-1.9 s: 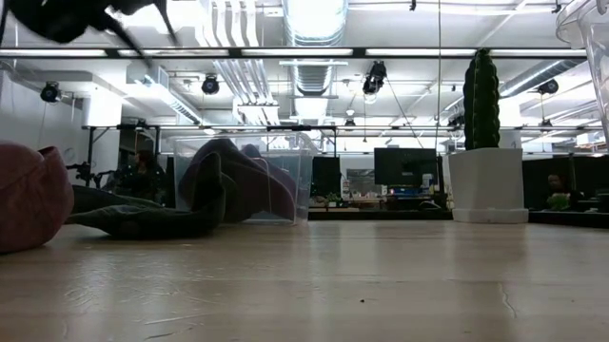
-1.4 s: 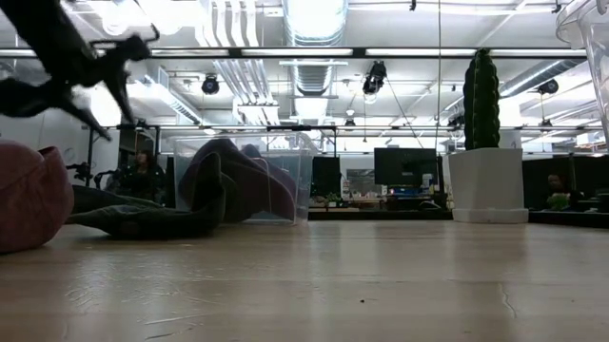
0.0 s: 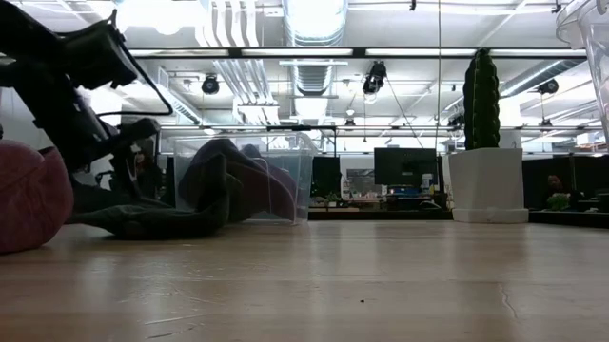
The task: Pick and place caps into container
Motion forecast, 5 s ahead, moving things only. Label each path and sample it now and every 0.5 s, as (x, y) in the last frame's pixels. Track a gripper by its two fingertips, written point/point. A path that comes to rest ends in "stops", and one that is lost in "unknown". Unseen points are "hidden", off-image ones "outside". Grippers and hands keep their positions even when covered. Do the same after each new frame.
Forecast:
dark green cap: (152, 205) (175, 200) (219, 134) (263, 67) (300, 14) (309, 17) (312, 19) (315, 17) (386, 10) (438, 6) (450, 6)
robot's left gripper: (121, 208)/(142, 197) (152, 199)/(153, 198) (216, 82)/(216, 81) (246, 23)/(246, 22) (269, 10)/(269, 9) (268, 1)/(268, 1) (267, 2)/outside outside outside outside (312, 2)/outside

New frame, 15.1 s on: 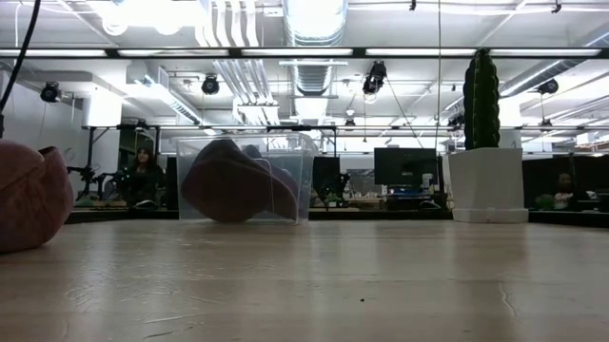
dark green cap: hidden hidden (563, 109) (563, 78) (563, 47) (563, 28) hidden hidden hidden hidden hidden
dark green cap: hidden hidden (558, 201) (552, 199) (547, 196) stops
clear plastic container: hidden (606, 24) (535, 141) (530, 141) (525, 141) stops
robot's right gripper: outside outside (553, 1)/(552, 2) outside outside outside outside outside outside outside outside

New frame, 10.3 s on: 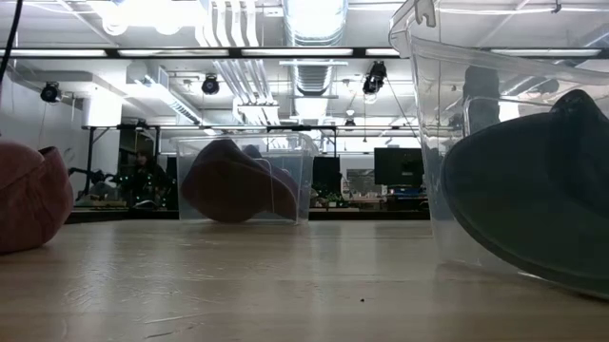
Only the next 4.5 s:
dark green cap: hidden hidden (501, 18) (520, 86) (535, 141) stops
pink cap: (29, 197) (29, 197) (29, 197) (29, 197) (29, 197) (29, 197) (29, 197) (29, 197) (30, 207) (32, 220)
robot's left gripper: outside outside outside outside outside outside outside (76, 144)/(11, 110) (71, 186)/outside (21, 170)/(20, 170)
robot's right gripper: outside outside outside (497, 0)/(496, 3) outside/(499, 1) outside outside outside outside outside

